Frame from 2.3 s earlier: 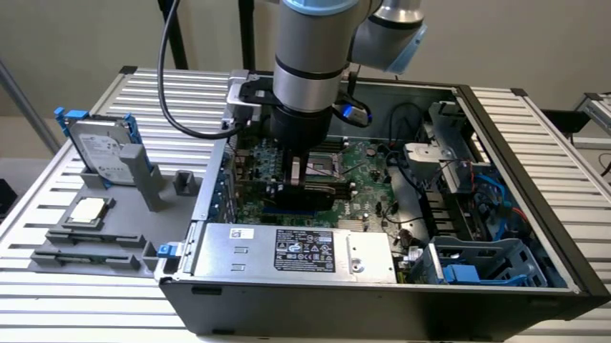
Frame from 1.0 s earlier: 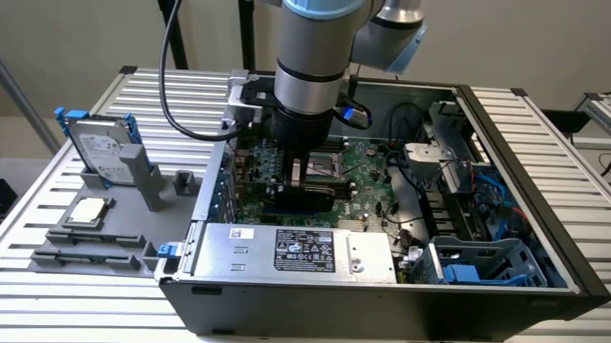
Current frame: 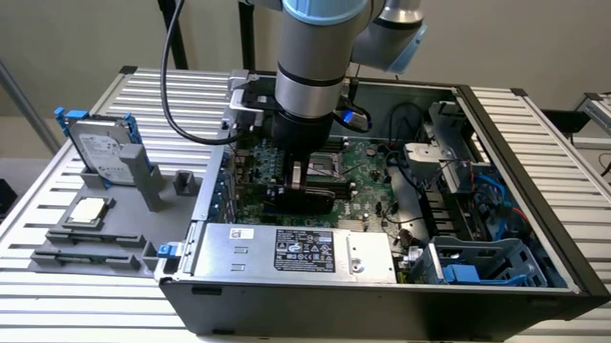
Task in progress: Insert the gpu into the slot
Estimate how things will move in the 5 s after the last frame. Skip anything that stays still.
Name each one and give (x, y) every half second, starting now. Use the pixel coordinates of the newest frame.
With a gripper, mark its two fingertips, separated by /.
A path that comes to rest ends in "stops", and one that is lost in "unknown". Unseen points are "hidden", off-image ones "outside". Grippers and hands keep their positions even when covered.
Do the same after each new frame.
gripper: (290, 189)/(289, 197) (289, 191)/(289, 198) (290, 191)/(289, 198) (290, 185)/(289, 197) (290, 177)/(290, 188) (288, 168)/(287, 179) (277, 170)/(277, 174) (270, 172)/(270, 172) (263, 172)/(263, 172) (256, 172)/(256, 173) (248, 173)/(248, 173)

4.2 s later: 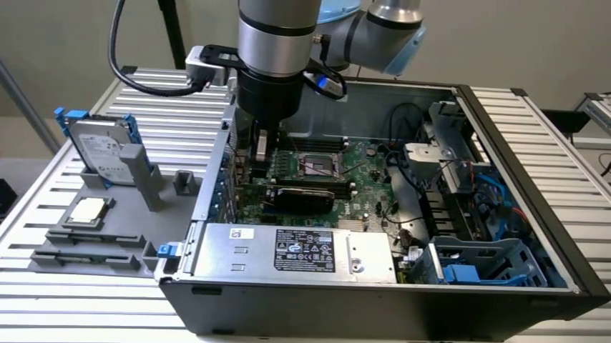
gripper: (260, 172)/(260, 172) (252, 172)/(252, 173) (246, 173)/(246, 173) (245, 174)/(245, 174) (243, 174)/(243, 174) (242, 173)/(242, 174) (241, 172)/(241, 172) stops

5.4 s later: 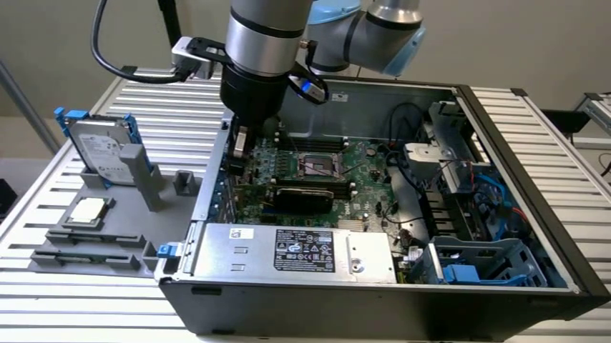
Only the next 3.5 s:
gripper: (237, 170)/(237, 170) (237, 170)/(237, 170) (237, 170)/(237, 171) (241, 167)/(241, 168) (249, 168)/(248, 168) (261, 169)/(261, 169) (274, 170)/(274, 170) (286, 170)/(286, 170)

